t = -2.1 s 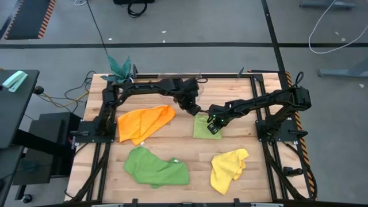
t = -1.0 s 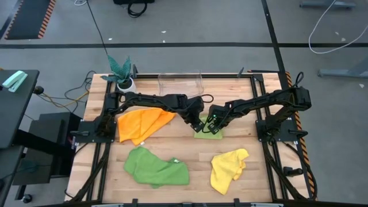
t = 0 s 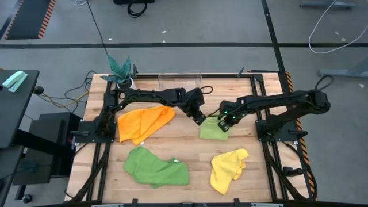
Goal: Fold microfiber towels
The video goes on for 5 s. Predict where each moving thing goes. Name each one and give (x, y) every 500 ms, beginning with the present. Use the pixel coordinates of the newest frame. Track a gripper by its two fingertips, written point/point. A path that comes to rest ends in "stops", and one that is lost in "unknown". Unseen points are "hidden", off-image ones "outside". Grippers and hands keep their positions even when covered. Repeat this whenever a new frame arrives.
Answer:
robot's left gripper: (201, 118)/(203, 120) (201, 127)/(204, 129) (199, 124)/(201, 126) (197, 124)/(200, 126) (202, 128)/(205, 128) (203, 127)/(206, 128) (206, 126)/(209, 126) (198, 125)/(201, 125) (200, 125)/(203, 125) (199, 127)/(202, 127) (206, 130)/(209, 130)
robot's right gripper: (227, 124)/(227, 123) (231, 122)/(231, 122) (233, 127)/(233, 127) (229, 132)/(229, 131) stops

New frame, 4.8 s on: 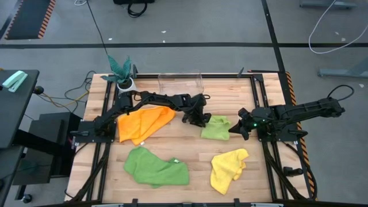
light green towel: (216, 128) (225, 126) stops
robot's left gripper: (202, 128)/(205, 128) (214, 125)/(216, 125) (210, 125)/(213, 125) (211, 127)/(215, 127) (209, 125)/(215, 124) (210, 126)/(216, 125) (213, 127)/(219, 127) stops
robot's right gripper: (228, 131)/(229, 131) (228, 131)/(228, 130) (228, 131)/(228, 130) (228, 131)/(228, 130) (228, 131)/(228, 130) (228, 131)/(228, 130) (228, 130)/(228, 130) (231, 132)/(231, 132) (240, 129)/(240, 129) (240, 130)/(240, 130) (234, 130)/(234, 130)

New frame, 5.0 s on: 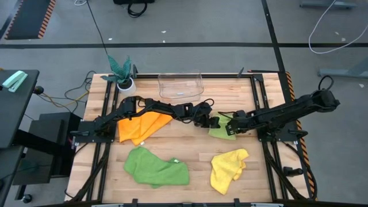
light green towel: (223, 126) (223, 126) (223, 125) (224, 122) (228, 116) (228, 103) (223, 84) (208, 76) (196, 78) (193, 82) (188, 88)
robot's left gripper: (214, 127)/(220, 127) (215, 125)/(219, 125) (217, 124)/(217, 124) (218, 124)/(218, 124) (225, 116)/(225, 116) (227, 100)/(227, 100) (224, 75)/(224, 75) (206, 69)/(206, 69) (194, 71)/(194, 71) (186, 75)/(186, 75) (185, 86)/(185, 87)
robot's right gripper: (234, 130)/(234, 130) (234, 130)/(234, 130) (232, 129)/(232, 129) (238, 123)/(238, 123) (235, 117)/(235, 117) (236, 111)/(236, 111) (237, 110)/(238, 110) (237, 113)/(237, 113) stops

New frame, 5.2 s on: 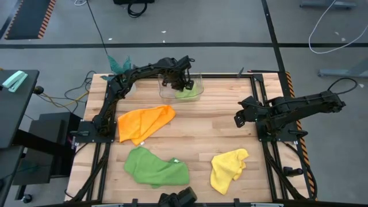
robot's left gripper: (182, 91)/(182, 91) (177, 91)/(179, 91) (172, 87)/(176, 88) (172, 88)/(177, 89) (171, 84)/(176, 86) (173, 86)/(177, 87) (173, 90)/(174, 91) (175, 93)/(175, 93) (176, 92)/(177, 93) (180, 83)/(181, 84) (179, 105)/(180, 106)

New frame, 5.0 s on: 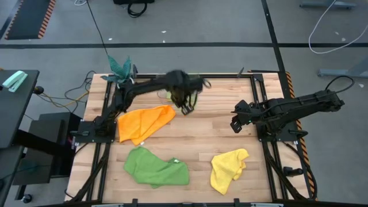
orange towel: (143, 122) (143, 122) (143, 122) (143, 122) (143, 122) (143, 122) (143, 122) (143, 122) (144, 122) (147, 122) (162, 122)
robot's left gripper: (179, 105)/(180, 106) (182, 124)/(182, 125) (181, 106)/(182, 106) (173, 86)/(174, 87) (163, 79)/(164, 79) (128, 102)/(129, 102) (124, 122)/(126, 123) (128, 127)/(129, 127) (134, 127)/(135, 127) (136, 126)/(136, 126) (144, 129)/(145, 129)
robot's right gripper: (233, 119)/(233, 118) (231, 120)/(232, 120) (230, 124)/(230, 124) (231, 121)/(231, 121) (231, 119)/(231, 119) (230, 116)/(230, 115) (224, 125)/(225, 125) (218, 132)/(218, 132) (214, 132)/(214, 132) (213, 132)/(213, 132) (213, 129)/(213, 129)

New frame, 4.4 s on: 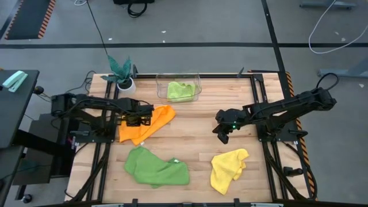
orange towel: (144, 122) (159, 122) (174, 121) (189, 120) (198, 129) (199, 129) (200, 129) stops
robot's left gripper: (135, 125)/(136, 125) (143, 129)/(144, 129) (161, 124)/(161, 124) (185, 127)/(185, 127) (191, 135)/(191, 135) (194, 132)/(195, 133) (190, 131)/(191, 132) (169, 137)/(170, 138) (174, 140)/(175, 141) (173, 142)/(175, 143) (171, 142)/(172, 144)
robot's right gripper: (213, 132)/(213, 132) (213, 131)/(213, 131) (215, 119)/(215, 118) (221, 109)/(222, 109) (231, 116)/(232, 116) (227, 123)/(228, 123) (229, 126)/(230, 126) (232, 128)/(232, 128) (228, 129)/(228, 129) stops

